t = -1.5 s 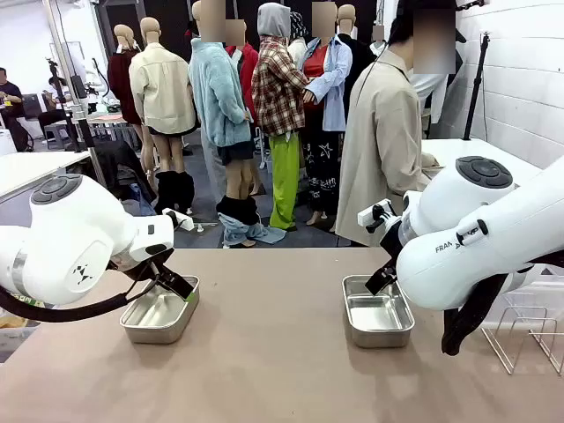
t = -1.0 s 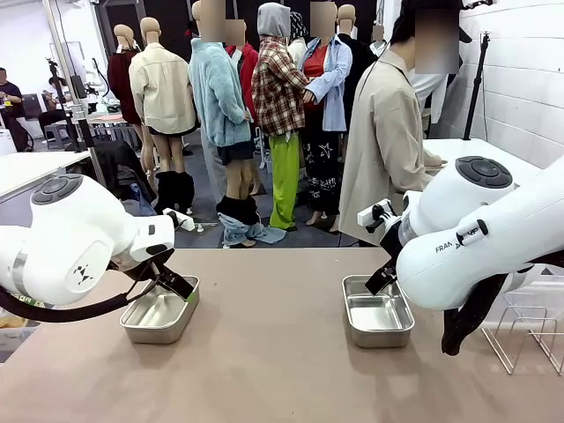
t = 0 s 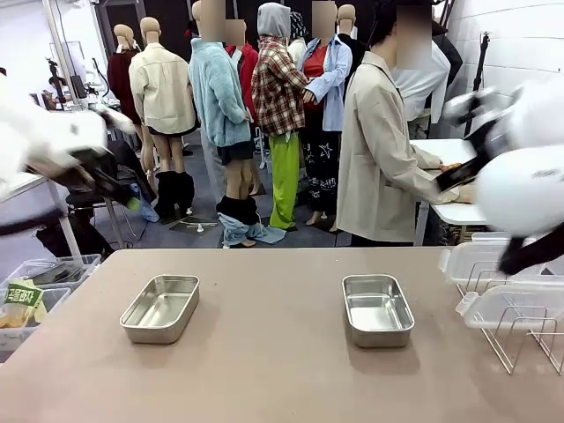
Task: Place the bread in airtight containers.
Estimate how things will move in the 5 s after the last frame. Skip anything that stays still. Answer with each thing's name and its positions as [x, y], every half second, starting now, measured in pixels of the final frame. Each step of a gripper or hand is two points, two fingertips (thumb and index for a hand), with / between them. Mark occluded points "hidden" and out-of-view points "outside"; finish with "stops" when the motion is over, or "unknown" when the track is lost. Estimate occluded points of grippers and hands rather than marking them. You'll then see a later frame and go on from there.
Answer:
perforated metal tray: [441, 177] [441, 177] [441, 177] [441, 177] [426, 176] [378, 184] [330, 197] [287, 211] [291, 222] [284, 231] [282, 233]
metal tongs: hidden hidden hidden [443, 181] [411, 178] [347, 184] [293, 192] [251, 201] [249, 211] [236, 220] [233, 225]
golden croissant: [432, 169] [432, 169] [432, 169] [432, 169] [421, 168] [372, 178] [327, 192] [291, 205] [292, 215] [284, 225] [281, 228]
golden croissant: hidden hidden hidden [428, 163] [433, 165] [395, 175] [356, 191] [326, 211] [330, 221] [326, 228] [324, 228]
hand on the left: [458, 191]/[457, 197] [450, 189]/[447, 195] [441, 186]/[438, 193] [433, 183]/[428, 190] [393, 180]/[386, 187] [329, 184]/[323, 191] [279, 190]/[273, 196] [242, 195]/[234, 198] [238, 204]/[229, 209] [220, 215]/[213, 219] [215, 221]/[208, 225]
hand on the right: [439, 164]/[443, 167] [430, 162]/[435, 164] [422, 160]/[426, 161] [413, 159]/[418, 158] [427, 158]/[433, 158] [400, 168]/[407, 170] [373, 187]/[380, 189] [352, 209]/[360, 211] [358, 218]/[367, 220] [353, 223]/[360, 226] [350, 221]/[357, 224]
robot's left gripper: [147, 215]/[118, 196] [24, 173]/outside [6, 178]/outside stops
robot's right gripper: [468, 183]/[428, 197] outside outside stops

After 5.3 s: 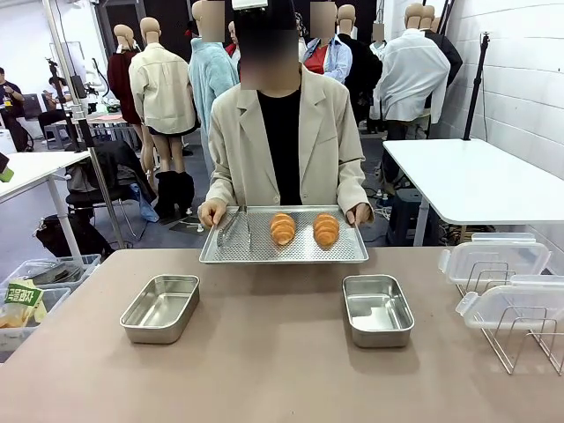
perforated metal tray: [284, 234] [291, 229] [298, 224] [304, 219] stops
metal tongs: [234, 226] [243, 221] [251, 215] [257, 211] stops
golden croissant: [282, 229] [288, 223] [295, 218] [302, 213] stops
golden croissant: [325, 230] [331, 224] [337, 218] [344, 214] stops
hand on the left: [216, 222]/[208, 226] [226, 219]/[217, 223] [235, 216]/[225, 220] [240, 214]/[231, 217] stops
hand on the right: [351, 221]/[358, 225] [356, 217]/[364, 220] [362, 212]/[370, 215] [369, 209]/[377, 214] [370, 210]/[377, 215] [367, 209]/[373, 213] stops
robot's left gripper: [8, 178]/outside [8, 178]/outside [18, 176]/outside [108, 183]/[67, 173] [110, 184]/[68, 174] [130, 240]/[91, 239] [141, 261]/[104, 264] [148, 286]/[112, 287] [158, 311]/[125, 308] [154, 315]/[131, 313] [148, 317]/[141, 317]
robot's right gripper: outside outside outside [497, 144]/[449, 149] [475, 158]/[427, 162] [433, 232]/[390, 238] [430, 278]/[389, 285] [427, 295]/[387, 302] [424, 305]/[385, 310] [412, 310]/[392, 311] [402, 308]/[400, 308]

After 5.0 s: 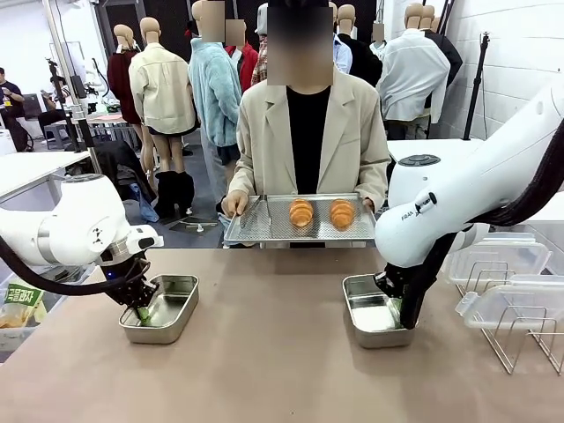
stainless steel container: [159, 309] [160, 310] [161, 310] [164, 301] [172, 262] [174, 252] stops
stainless steel container: [379, 311] [379, 310] [379, 310] [380, 299] [383, 256] [383, 248] stops
perforated metal tray: [301, 218] [299, 217] [296, 216] [293, 215] [292, 217] [291, 224] stops
metal tongs: [256, 210] [253, 209] [251, 208] [249, 207] [253, 205] [273, 189] [284, 198] [272, 190] [225, 171] [201, 197] [194, 218]
golden croissant: [300, 212] [297, 211] [294, 210] [292, 210] [291, 213] [293, 218] [293, 221] [282, 206] [227, 180] [196, 217] [188, 249]
hand on the left: [240, 212]/[231, 216] [249, 209]/[234, 212] [258, 205]/[237, 208] [264, 203]/[239, 206] [264, 200]/[242, 204] [279, 185]/[264, 195] [288, 191]/[279, 199] [274, 182]/[259, 190] [234, 166]/[216, 171] [216, 192]/[204, 197] [212, 208]/[203, 211]
robot's left gripper: [148, 317]/[141, 317] [143, 317]/[142, 317] [146, 317]/[145, 317] [148, 313]/[147, 312] [153, 264]/[152, 264] stops
robot's right gripper: [402, 308]/[400, 308] [402, 308]/[401, 308] [402, 308]/[400, 308] [403, 302]/[401, 302] [408, 253]/[407, 253] stops

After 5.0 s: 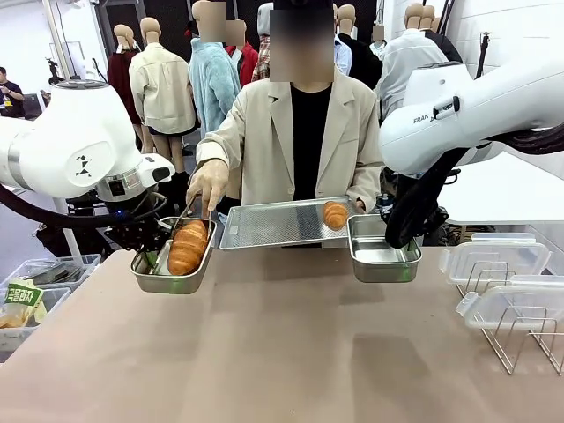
stainless steel container: [174, 255] [174, 255] [174, 255] [174, 255] [174, 255] [168, 270] [162, 289] [159, 302] [158, 309] stops
perforated metal tray: [293, 222] [289, 221] [281, 223] [278, 224] [276, 225] [283, 223] [292, 220] [296, 219] stops
metal tongs: [194, 218] [212, 176] [259, 203] [255, 204] [251, 206] [262, 204] [276, 202] [281, 201] [281, 200] [279, 200] [296, 195]
golden croissant: [188, 249] [188, 256] [188, 256] [188, 256] [188, 256] [182, 270] [175, 288] [172, 301] [170, 308] stops
golden croissant: [335, 215] [331, 213] [320, 217] [316, 218] [313, 218] [321, 216] [332, 213] [336, 212] stops
hand on the left: [212, 208]/[203, 211] [227, 174]/[216, 182] [265, 198]/[257, 207] [260, 199]/[253, 210] [255, 200]/[248, 212] [264, 198]/[257, 210] [278, 194]/[271, 206] [281, 194]/[273, 205] [282, 194]/[271, 205] [282, 194]/[266, 205] [297, 187]/[286, 201]
hand on the right: [360, 206]/[364, 211] [356, 205]/[361, 211] [345, 209]/[349, 213] [341, 209]/[346, 214] [337, 209]/[343, 214] [345, 207]/[350, 213] [356, 206]/[361, 211] [361, 206]/[365, 211] stops
robot's left gripper: [156, 262]/[155, 262] [156, 262]/[155, 262] [156, 262]/[155, 262] [156, 262]/[155, 262] [156, 262]/[155, 262] [156, 262]/[155, 262] [145, 292]/[145, 292] [138, 317]/[138, 317] [148, 309]/[134, 310] [137, 275]/[105, 274] [82, 259]/[44, 261]

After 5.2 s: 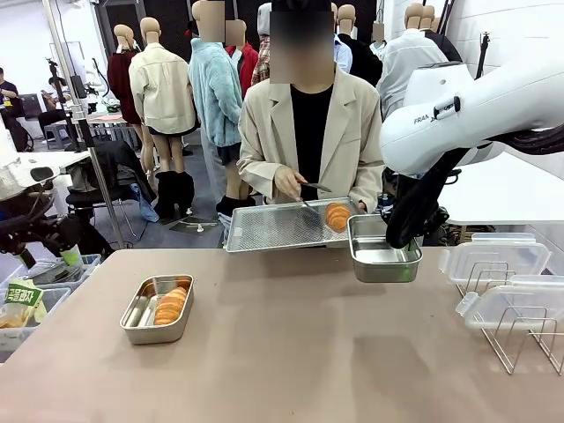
stainless steel container: [383, 249] [383, 249] [383, 249] [383, 249] [383, 249] [383, 249] [383, 249] [383, 249] [382, 254] [380, 267] [376, 298]
perforated metal tray: [298, 225] [299, 224] [303, 223] [306, 221] [308, 220] [299, 221] [282, 224] [270, 227] [267, 228] [274, 226] [286, 225]
metal tongs: [308, 192] [323, 198] [330, 202] [337, 206] [335, 204] [300, 182] [278, 204] [267, 213] [267, 215] [281, 214] [289, 215]
golden croissant: [337, 217] [342, 212] [351, 219] [360, 225] [368, 233] [373, 247] [374, 250] [374, 250] [373, 256] [370, 269] [368, 300]
hand on the left: [306, 182]/[299, 199] [316, 189]/[312, 202] [324, 191]/[318, 206] [332, 194]/[325, 210] [330, 192]/[323, 210] [291, 177]/[287, 191] [270, 195]/[268, 207] [259, 204]/[257, 215] [258, 206]/[255, 217] [269, 205]/[266, 219] [278, 206]/[273, 221]
hand on the right: [361, 207]/[366, 211] [362, 205]/[367, 210] [364, 204]/[369, 208] [366, 203]/[371, 207] [366, 202]/[372, 206] [361, 205]/[366, 209] [346, 209]/[351, 213] [336, 211]/[341, 215] [332, 210]/[338, 216] [337, 208]/[342, 213] [341, 204]/[346, 209]
robot's right gripper: [409, 249]/[407, 249] [409, 249]/[407, 249] [409, 249]/[407, 249] [409, 249]/[407, 249] [409, 249]/[407, 249] [409, 249]/[407, 249] [409, 249]/[407, 249] [409, 249]/[407, 249] [409, 249]/[407, 249] [406, 261]/[404, 261] [400, 296]/[399, 296]

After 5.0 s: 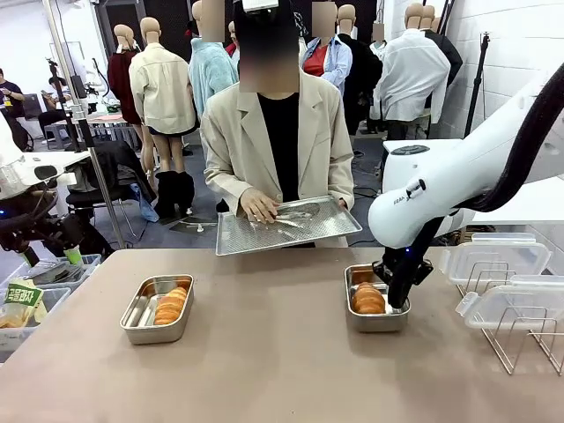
perforated metal tray: [286, 225] [315, 214] [339, 189] [385, 174] [426, 173] [459, 174] [472, 177] [472, 180] stops
metal tongs: [289, 215] [308, 207] [333, 183] [376, 171] [408, 173] hidden hidden hidden hidden hidden hidden
hand on the left: [278, 206]/[273, 221] [264, 204]/[252, 220] [295, 193]/[293, 203] [365, 185]/[358, 193] [430, 187]/[424, 195] [458, 190]/[453, 197] [469, 192]/[464, 199] [467, 192]/[462, 199] [432, 198]/[426, 204] [362, 216]/[355, 222] [318, 226]/[313, 232]
hand on the right: [341, 204]/[346, 209] [357, 191]/[362, 194] [370, 173]/[377, 173] [368, 159]/[376, 159] [392, 156]/[400, 155] [416, 159]/[425, 158] [430, 161]/[438, 161] [437, 160]/[445, 158] [435, 162]/[442, 159] [416, 178]/[422, 181] [395, 196]/[399, 205]
robot's right gripper: [400, 296]/[399, 296] [407, 294]/[395, 294] [425, 265]/[392, 267] [476, 211]/[430, 215] [493, 203]/[445, 206] stops

